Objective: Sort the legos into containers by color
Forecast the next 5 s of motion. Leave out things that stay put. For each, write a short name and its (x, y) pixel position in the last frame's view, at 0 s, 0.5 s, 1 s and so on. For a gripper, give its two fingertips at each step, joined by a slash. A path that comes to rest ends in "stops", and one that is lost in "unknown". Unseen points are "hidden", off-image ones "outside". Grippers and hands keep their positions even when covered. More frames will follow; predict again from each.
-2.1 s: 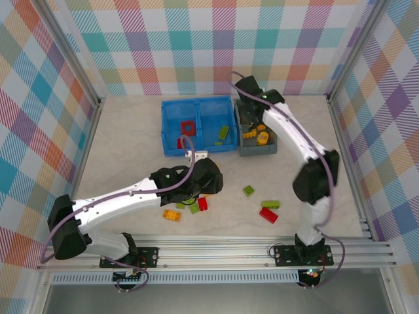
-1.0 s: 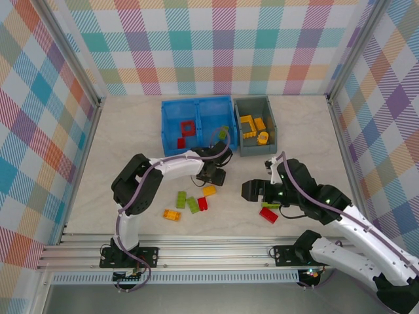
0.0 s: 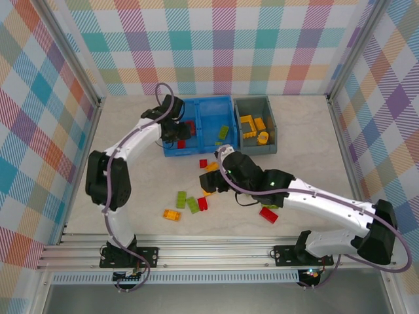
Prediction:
small green lego brick: hidden hidden hidden hidden (249, 190) hidden hidden (227, 141) stops
robot's left gripper: (176, 138)/(186, 136) (179, 141)/(191, 136) (175, 136)/(190, 130) (203, 192)/(219, 194) (207, 198)/(224, 201) (195, 182)/(213, 183) (183, 163)/(201, 161) (181, 170)/(199, 168) (183, 194)/(201, 193) (194, 167)/(210, 166) (193, 159)/(207, 158)
robot's right gripper: (203, 177)/(220, 170) (201, 173)/(220, 166) (222, 175)/(241, 172) (241, 195)/(260, 191) (245, 192)/(255, 190) (237, 171)/(243, 169) (215, 138)/(221, 138) (214, 141)/(226, 140) (228, 159)/(242, 157) (233, 180)/(247, 176) (229, 179)/(244, 175)

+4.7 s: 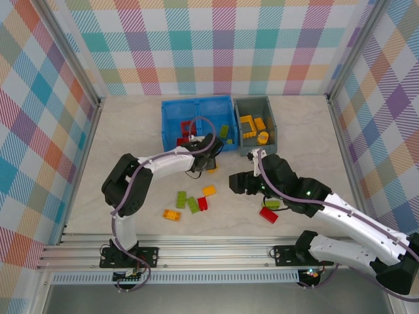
small red square lego brick: hidden (205, 164) hidden (202, 173) (202, 173) hidden hidden hidden hidden hidden hidden
robot's left gripper: (193, 163)/(208, 162) (196, 158)/(209, 157) (197, 162)/(208, 160) (192, 166)/(205, 164) (196, 168)/(208, 167) (195, 173)/(203, 172) (187, 165)/(194, 164) (170, 133)/(177, 131) (173, 132)/(179, 131) (172, 131)/(184, 129) (178, 150)/(194, 149)
robot's right gripper: (230, 178)/(245, 175) (228, 180)/(244, 175) (228, 180)/(244, 175) (227, 180)/(243, 176) (227, 180)/(242, 176) (227, 180)/(242, 176) (219, 184)/(234, 179) (200, 174)/(215, 168) (199, 174)/(214, 168) (204, 175)/(219, 170) (209, 176)/(226, 176)

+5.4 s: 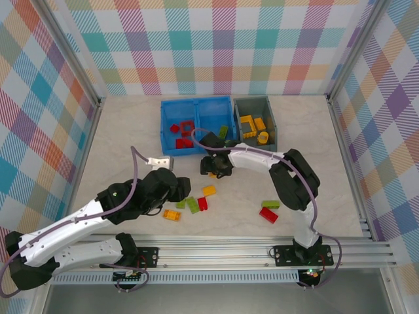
yellow rounded lego brick: (214, 172) hidden hidden hidden (248, 142) (248, 142) (248, 142) (248, 142) (248, 142) (248, 142) hidden
robot's left gripper: (172, 182)/(187, 182) (177, 179)/(192, 179) (219, 164)/(234, 165) (232, 168)/(247, 170) (230, 171)/(246, 175) (250, 210)/(270, 222) (259, 209)/(281, 223) (259, 211)/(276, 224) (258, 212)/(271, 221) (209, 180)/(225, 184) (170, 133)/(185, 133)
robot's right gripper: (205, 171)/(220, 171) (218, 171)/(224, 171) (256, 138)/(262, 139) (248, 137)/(256, 139) (248, 131)/(260, 134) (273, 134)/(294, 138) (286, 151)/(309, 157) (287, 153)/(310, 158) (287, 155)/(309, 161) (260, 154)/(277, 156) (209, 168)/(225, 162)

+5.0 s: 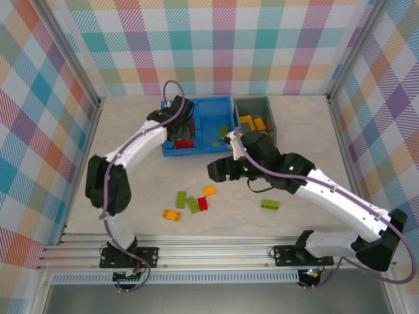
long green lego brick: (270, 204) (270, 204) (270, 204) (270, 204) (270, 204) (270, 204) (270, 204) (259, 183) (211, 135) (212, 139) (207, 140)
robot's left gripper: (170, 134)/(185, 133) (172, 129)/(185, 126) (169, 135)/(183, 129) (168, 129)/(178, 123) (198, 167)/(213, 167) (224, 208)/(240, 219) (225, 208)/(241, 220) (201, 183)/(219, 190) (174, 152)/(194, 149) (189, 157)/(208, 156) (185, 162)/(203, 160)
robot's right gripper: (209, 168)/(225, 163) (209, 165)/(226, 161) (211, 165)/(228, 160) (215, 166)/(232, 161) (259, 185)/(278, 193) (269, 196)/(278, 213) (268, 198)/(270, 213) (257, 181)/(259, 184) (209, 130)/(212, 131) (209, 136)/(213, 137) (205, 135)/(216, 137)

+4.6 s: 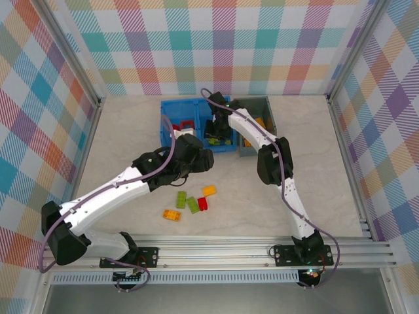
red square lego brick: (202, 203) (202, 203) (202, 203) (202, 203) (202, 203) (203, 204) hidden hidden (187, 134) (188, 135) (189, 136)
robot's left gripper: (189, 157)/(208, 156) (182, 163)/(200, 161) (165, 190)/(181, 187) (174, 205)/(191, 202) (192, 203)/(208, 200) (197, 203)/(209, 201) (201, 198)/(208, 198) (179, 151)/(186, 149) (183, 131)/(189, 129) stops
robot's right gripper: (208, 138)/(214, 139) (205, 128)/(215, 130) (216, 139)/(229, 138) (227, 210)/(240, 204) (223, 224)/(237, 214) (224, 221)/(238, 211) (225, 219)/(239, 210) (223, 198)/(239, 191) (206, 182)/(222, 177) stops

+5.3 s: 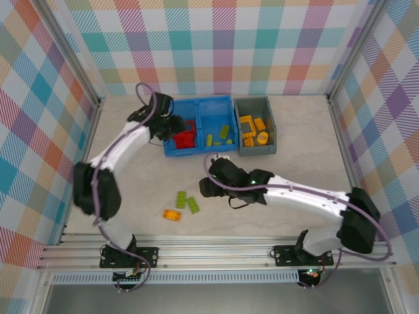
yellow rectangular lego brick: hidden (209, 190) (209, 191) (214, 186) (235, 157) (242, 133) (245, 119) (245, 120) hidden hidden (245, 120)
robot's left gripper: (175, 133)/(184, 128) (162, 186)/(174, 185) (152, 195)/(164, 194) (152, 196)/(164, 195) (169, 177)/(183, 176) (213, 166)/(228, 168) (227, 151)/(243, 153) (220, 156)/(237, 158) (174, 187)/(191, 187) (172, 195)/(186, 195) (173, 198)/(183, 198)
robot's right gripper: (204, 185)/(222, 181) (201, 188)/(217, 194) (204, 187)/(216, 198) (209, 190)/(214, 195) (229, 159)/(235, 163) (257, 128)/(263, 130) (255, 116)/(261, 116) (251, 118)/(263, 117) (242, 104)/(260, 103) (219, 196)/(234, 191) (220, 195)/(235, 191)

